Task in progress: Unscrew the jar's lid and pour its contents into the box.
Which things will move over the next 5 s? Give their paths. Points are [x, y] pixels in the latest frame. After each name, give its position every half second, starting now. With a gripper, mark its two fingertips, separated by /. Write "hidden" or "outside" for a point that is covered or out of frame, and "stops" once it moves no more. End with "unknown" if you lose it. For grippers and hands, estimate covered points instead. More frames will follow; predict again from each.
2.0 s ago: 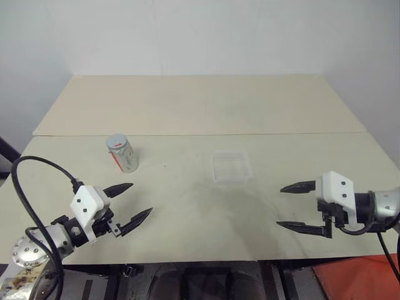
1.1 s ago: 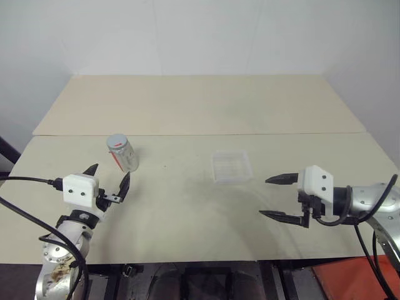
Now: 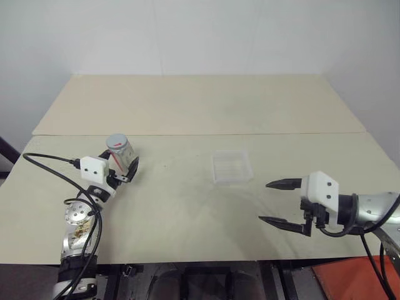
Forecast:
silver jar with red stripe: [124, 156] [123, 156] [123, 159] [160, 168] [194, 177] [197, 179] [197, 179] [199, 188] [201, 196] [194, 188] [192, 180]
gray lid with red mark: [117, 141] [116, 141] [118, 145] [155, 155] [193, 163] [196, 167] [196, 166] [199, 176] [202, 183] [195, 176] [192, 168]
left gripper: [112, 148]/[139, 156] [117, 142]/[143, 150] [119, 146]/[136, 151] [164, 158]/[175, 167] [202, 167]/[209, 184] [204, 170]/[208, 189] [204, 170]/[208, 189] [208, 179]/[212, 199] [211, 186]/[216, 207] [206, 178]/[211, 198] [202, 170]/[208, 187]
right gripper: [266, 186]/[258, 217] [266, 187]/[259, 217] [269, 187]/[259, 218] [250, 165]/[237, 196] [214, 149]/[198, 178] [204, 152]/[186, 177] [199, 156]/[185, 177] [199, 164]/[187, 189] [199, 171]/[190, 200] [216, 156]/[209, 186] [218, 145]/[205, 174]

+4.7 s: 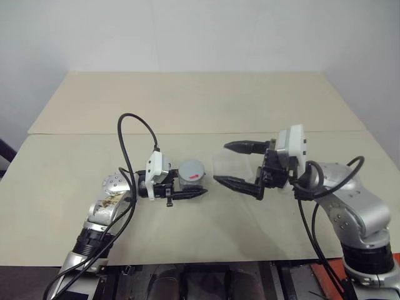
silver jar with red stripe: [192, 182] [193, 179] [193, 175] [194, 175] [197, 185] [197, 190] [194, 187] [193, 180] [194, 175] stops
gray lid with red mark: [191, 171] [192, 166] [193, 161] [194, 162] [198, 174] [198, 178] [194, 175] [193, 168] [194, 163] stops
left gripper: [202, 172]/[208, 191] [202, 169]/[208, 185] [201, 165]/[209, 180] [201, 165]/[209, 181] [205, 175]/[211, 195] [208, 180]/[214, 200] [205, 177]/[211, 196] [202, 170]/[208, 187] [201, 166]/[208, 183] stops
right gripper: [224, 146]/[213, 177] [215, 145]/[200, 172] [206, 145]/[188, 167] [199, 149]/[182, 168] [197, 160]/[189, 184] [204, 160]/[208, 187] [216, 148]/[223, 178] [216, 141]/[205, 171] [203, 146]/[184, 171] [207, 147]/[189, 171] [223, 148]/[205, 172]

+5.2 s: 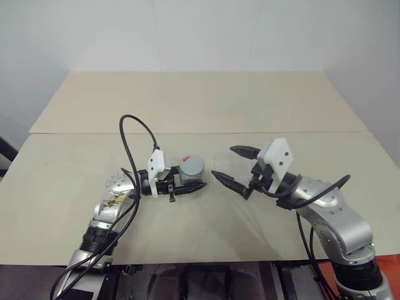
gray lid with red mark: [191, 165] [192, 165] [192, 164] [191, 166] [191, 166] [191, 165] [191, 165] [191, 166] [222, 153] [253, 140] [284, 163]
left gripper: [200, 167]/[207, 184] [200, 167]/[208, 184] [200, 167]/[207, 184] [199, 167]/[207, 184] [199, 167]/[207, 184] [199, 167]/[207, 184] [199, 167]/[207, 184] [199, 168]/[207, 185] [197, 171]/[204, 188] [195, 173]/[202, 191] [192, 169]/[199, 185]
right gripper: [229, 148]/[211, 171] [200, 154]/[184, 183] [199, 149]/[182, 174] [219, 154]/[201, 176] [205, 154]/[188, 182] [201, 154]/[185, 179] [196, 153]/[182, 175] [193, 154]/[181, 175] [224, 144]/[211, 159] [256, 134]/[242, 143] [290, 151]/[272, 159]

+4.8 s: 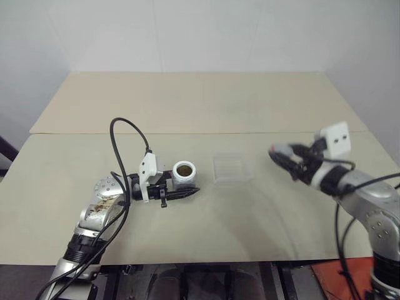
silver jar with red stripe: [184, 180] [185, 172] [187, 161] [209, 147] [228, 134] [222, 130] [205, 122] [218, 129] [222, 134] [209, 128] [195, 134]
gray lid with red mark: [282, 151] [287, 181] [291, 205] [294, 207] [296, 209] [293, 207] [292, 207] [295, 208] [295, 208] [292, 206] [290, 205]
left gripper: [193, 172]/[200, 189] [190, 165]/[198, 179] [187, 156]/[197, 169] [214, 146]/[221, 148] [238, 136]/[242, 130] [226, 130]/[234, 132] [206, 118]/[215, 129] [226, 129]/[232, 130] [229, 135]/[236, 134] [210, 125]/[219, 132] [189, 128]/[205, 134]
right gripper: [285, 145]/[269, 152] [298, 160]/[277, 170] [306, 166]/[281, 182] [298, 163]/[272, 181] [292, 160]/[266, 180] [287, 161]/[263, 180] [281, 164]/[258, 182] [280, 167]/[257, 186] [280, 170]/[257, 188] [281, 170]/[258, 189] [276, 169]/[254, 187]

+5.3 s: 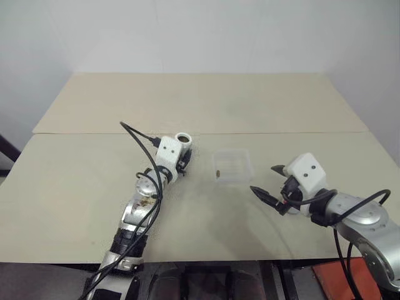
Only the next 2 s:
silver jar with red stripe: [183, 149] [177, 157] stops
left gripper: [176, 144]/[192, 149] [168, 151]/[196, 158] [162, 159]/[187, 169] [152, 170]/[173, 191] [136, 178]/[151, 202]
right gripper: [271, 167]/[250, 186] [273, 169]/[251, 187] [269, 169]/[249, 189] [286, 174]/[272, 201] [304, 184]/[290, 213]

